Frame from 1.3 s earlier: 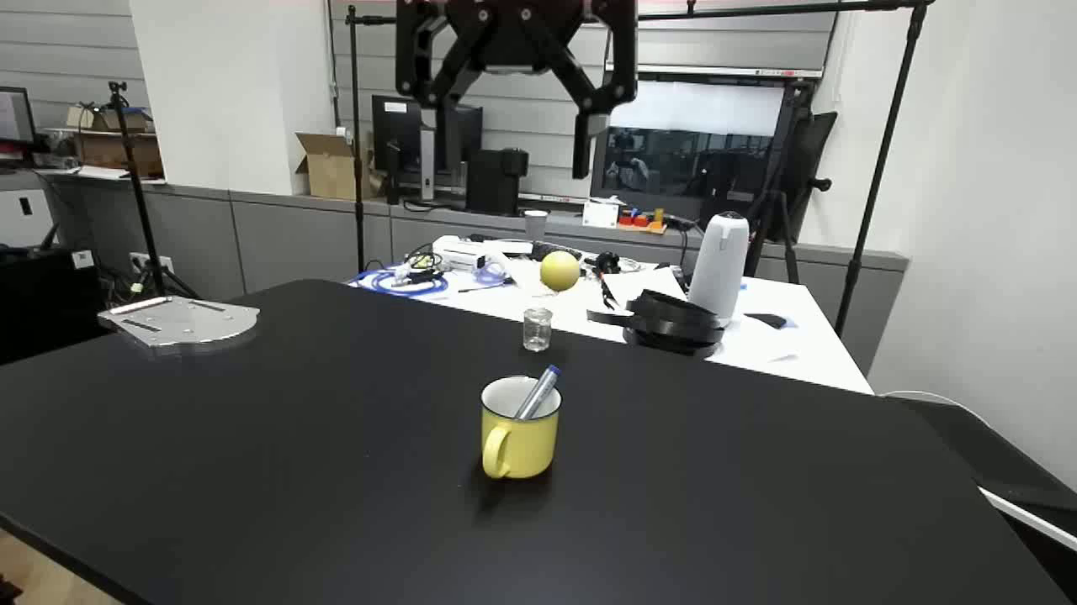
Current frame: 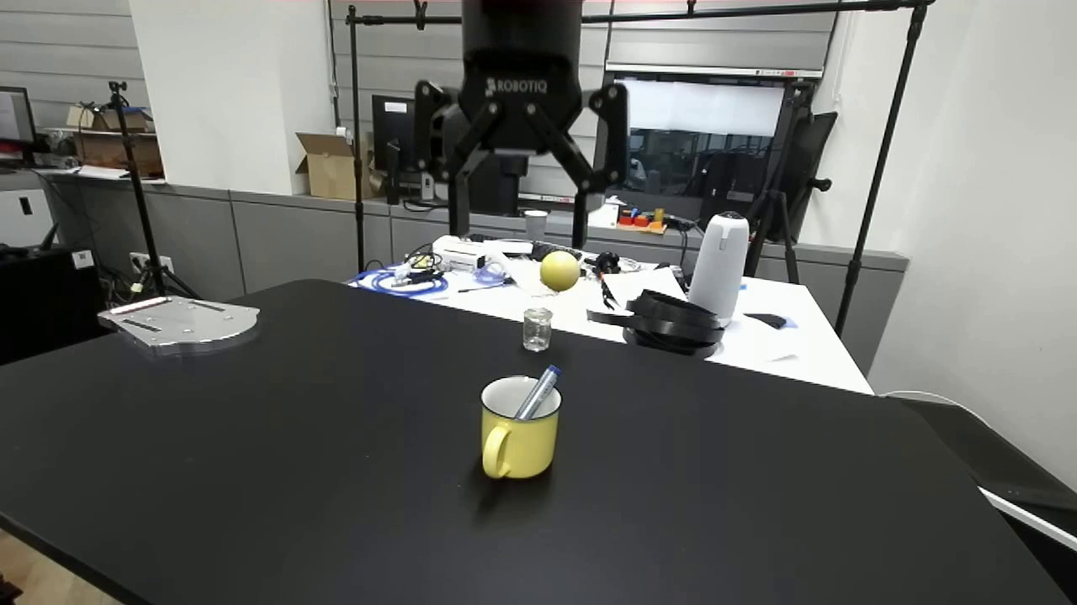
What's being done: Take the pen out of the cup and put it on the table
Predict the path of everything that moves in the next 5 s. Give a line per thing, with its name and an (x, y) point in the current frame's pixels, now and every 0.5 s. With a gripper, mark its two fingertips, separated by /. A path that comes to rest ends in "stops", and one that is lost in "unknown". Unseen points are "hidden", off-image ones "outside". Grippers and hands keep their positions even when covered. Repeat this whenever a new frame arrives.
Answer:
gray pen with blue cap: (528, 412) (528, 412) (528, 412) (528, 412) (528, 412) (529, 412) (527, 414) (518, 415) (518, 394) (503, 346) (466, 334)
yellow mug: (520, 427) (520, 427) (520, 427) (520, 427) (520, 427) (520, 427) (517, 431) (511, 440) stops
black two-finger gripper: (459, 235)/(579, 247) (478, 309)/(575, 323) (492, 355)/(575, 371) (506, 361)/(586, 378) (525, 364)/(598, 378) (536, 368)/(591, 378) (542, 375)/(576, 382) (535, 375)/(559, 381) (535, 352)/(554, 356) (522, 303)/(541, 306) (487, 293)/(505, 296)

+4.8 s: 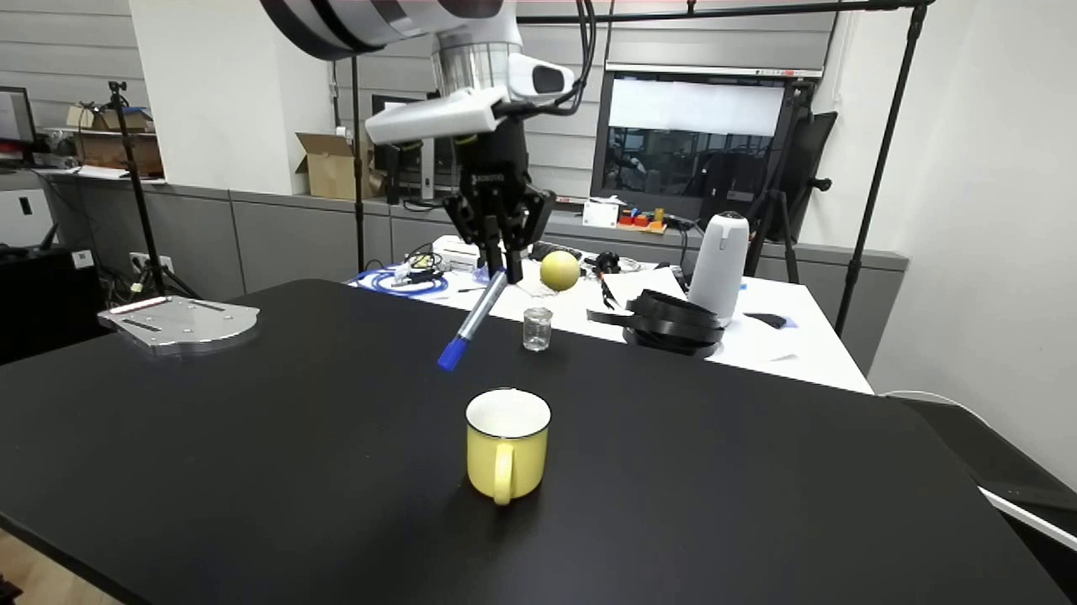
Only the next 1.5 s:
gray pen with blue cap: (475, 321) (453, 354) (431, 387) (421, 419)
black two-finger gripper: (496, 279)/(515, 282) (473, 313)/(491, 317) (450, 348)/(467, 351) (436, 373)/(462, 377)

